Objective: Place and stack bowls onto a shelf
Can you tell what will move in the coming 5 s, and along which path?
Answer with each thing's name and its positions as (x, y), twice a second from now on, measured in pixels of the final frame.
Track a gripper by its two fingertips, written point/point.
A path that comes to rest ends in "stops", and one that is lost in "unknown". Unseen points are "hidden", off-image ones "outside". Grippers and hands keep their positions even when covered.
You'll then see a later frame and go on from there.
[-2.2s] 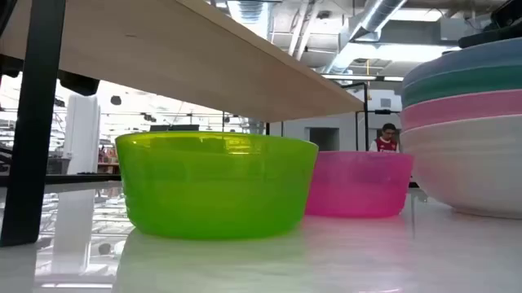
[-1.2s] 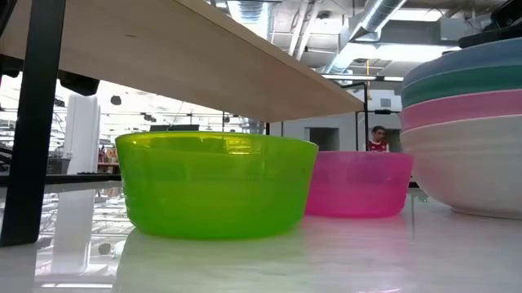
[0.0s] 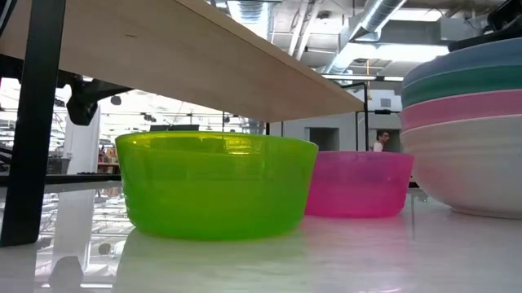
right gripper: (436, 59)/(449, 47) (433, 48)/(445, 33) (428, 30)/(440, 11) (419, 50)/(426, 33) (413, 63)/(418, 47) outside outside outside (495, 59)/(518, 57) (486, 66)/(505, 65) (482, 63)/(491, 62)

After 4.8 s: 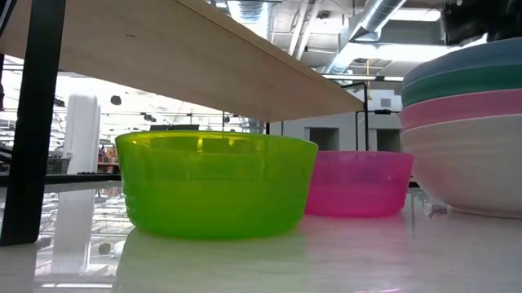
blue bowl: (504, 91) (503, 73) (502, 55) (459, 25) (416, 1) (383, 4) (372, 0) (368, 0) (361, 0) hidden hidden
right gripper: (485, 69)/(494, 68) (477, 53)/(486, 52) (469, 37)/(477, 35) outside outside outside outside outside outside outside outside

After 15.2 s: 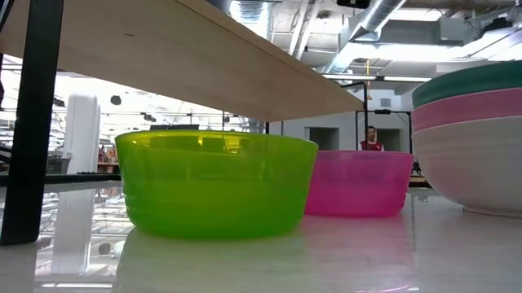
translucent red bowl: hidden (332, 0) (340, 0) (348, 0) (345, 2) (327, 8) (309, 14) (308, 16) (306, 17) (305, 14) (294, 15)
left gripper: outside outside outside outside outside outside outside outside (278, 5)/(289, 3) (277, 6)/(285, 4) (272, 10)/(277, 7)
right gripper: outside (351, 0)/(360, 0) outside outside outside outside (323, 3)/(330, 10) (325, 4)/(332, 10) (324, 7)/(331, 13) (324, 6)/(333, 14) outside

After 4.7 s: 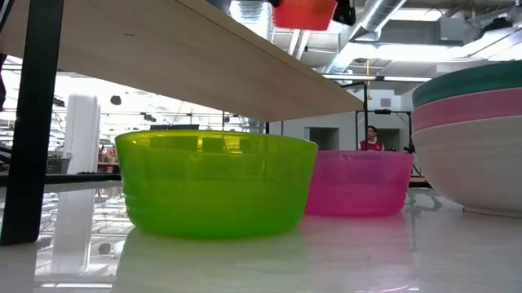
translucent red bowl: (304, 11) (288, 18) (285, 52) hidden (285, 65) hidden hidden hidden hidden hidden hidden
left gripper: (276, 7)/(282, 5) (269, 11)/(273, 8) (271, 49)/(275, 46) (254, 57)/(260, 56) (258, 56)/(268, 55) outside outside outside outside outside outside
right gripper: (325, 4)/(334, 13) outside outside outside outside outside outside (363, 77)/(369, 78) (354, 92)/(365, 102) (353, 112)/(376, 105) (360, 150)/(390, 148)

